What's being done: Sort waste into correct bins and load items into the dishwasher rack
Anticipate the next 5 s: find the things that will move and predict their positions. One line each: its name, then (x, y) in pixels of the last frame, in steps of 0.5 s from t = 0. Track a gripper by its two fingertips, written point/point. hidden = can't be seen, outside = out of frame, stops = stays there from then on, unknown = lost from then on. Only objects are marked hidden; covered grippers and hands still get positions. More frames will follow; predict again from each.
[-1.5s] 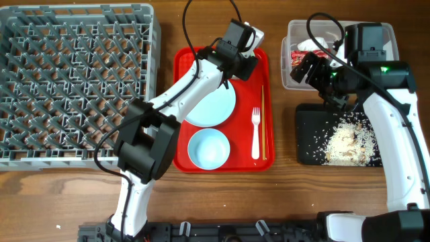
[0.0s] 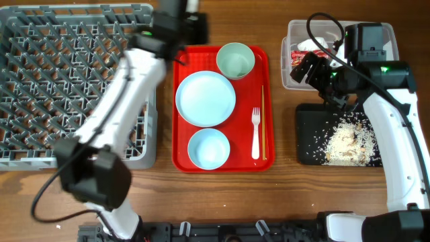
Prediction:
yellow cup: hidden hidden (89, 65) (85, 73) (77, 85) stops
robot's left gripper: (204, 26)/(204, 26) (94, 37)/(94, 37) (88, 55)/(88, 51) (80, 67)/(81, 60) (49, 85)/(47, 79) (93, 61)/(93, 61) (85, 74)/(85, 74) (64, 84)/(64, 84) (82, 51)/(82, 51) (88, 66)/(88, 66) (80, 74)/(80, 74)

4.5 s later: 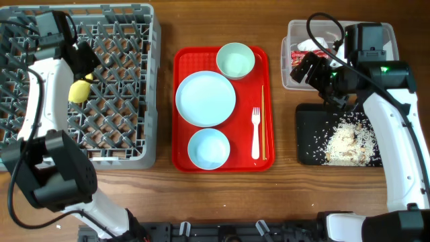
robot's left gripper: (88, 66)/(88, 66) (80, 74)/(80, 74) (55, 82)/(55, 82) (47, 82)/(47, 82) (63, 88)/(63, 88) (57, 89)/(57, 89) (64, 81)/(64, 81) (72, 74)/(72, 74) (74, 67)/(74, 67) (184, 68)/(209, 60) (188, 99)/(204, 96)

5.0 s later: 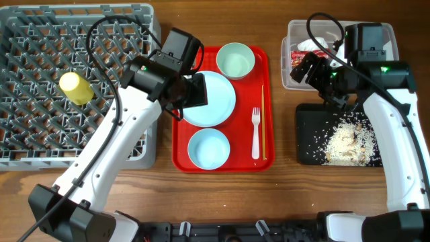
pale green bowl: (236, 61) (236, 61) (236, 61) (236, 61) (236, 61) (236, 62) hidden hidden hidden (222, 58) (191, 41)
robot's left gripper: (188, 99)/(204, 96) (201, 99)/(215, 98) (222, 97)/(239, 100) (204, 71)/(225, 75) (233, 29)/(258, 39) (239, 62)/(254, 68) (242, 76)/(254, 82) (241, 75)/(250, 80) (245, 79)/(248, 81) (240, 67)/(240, 67) (221, 50)/(221, 50)

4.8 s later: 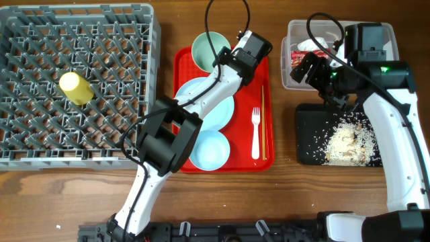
pale green bowl: (211, 52) (160, 24) (81, 77) (88, 99) (93, 106) (89, 115) (83, 125) (79, 132) stops
robot's left gripper: (226, 58)/(226, 58) (181, 29)/(181, 29) (99, 60)/(99, 60) (91, 77)/(91, 77) (84, 91)/(84, 91) (83, 95)/(83, 95) (50, 116)/(48, 107) (73, 111)/(73, 111) (79, 134)/(79, 134) (79, 121)/(79, 120) (196, 125)/(209, 123)

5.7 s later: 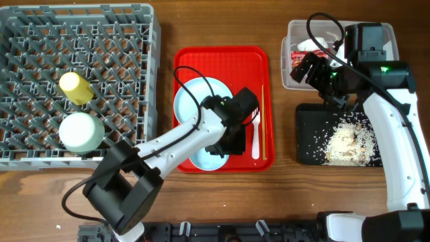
light blue bowl: (209, 150) (208, 147) (204, 144) (187, 111) (156, 46) (106, 4) (103, 20) (93, 26) (89, 42) (91, 50) (91, 50)
robot's left gripper: (224, 152)/(237, 152) (225, 156)/(228, 157) (222, 149)/(222, 149) (214, 132)/(214, 132) (176, 43)/(176, 43) outside (117, 8)/(117, 8) (92, 24)/(95, 18) (54, 25)/(59, 14) (122, 32)/(125, 30) (197, 81)/(220, 80)

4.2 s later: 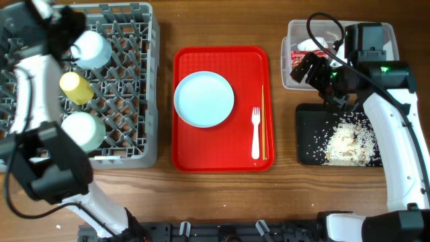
light blue plate: (204, 99) (204, 99) (204, 99) (204, 99) (204, 99) (194, 94) stops
robot's left gripper: (88, 17)/(88, 17) (152, 46)/(181, 40) (206, 91)/(227, 91) (225, 100)/(243, 104) (227, 105)/(236, 108) (222, 101)/(222, 101) (221, 95)/(221, 95) (197, 88)/(217, 92) (70, 98)/(102, 69) (38, 170)/(44, 126) (39, 169)/(45, 125)
robot's right gripper: (292, 73)/(320, 92) (292, 73)/(320, 92) (292, 73)/(320, 92) (292, 73)/(320, 92) (292, 73)/(320, 92) (292, 73)/(320, 92) (292, 73)/(320, 92) (292, 73)/(320, 92) (292, 71)/(320, 91) (220, 80)/(250, 89) (205, 90)/(227, 97)

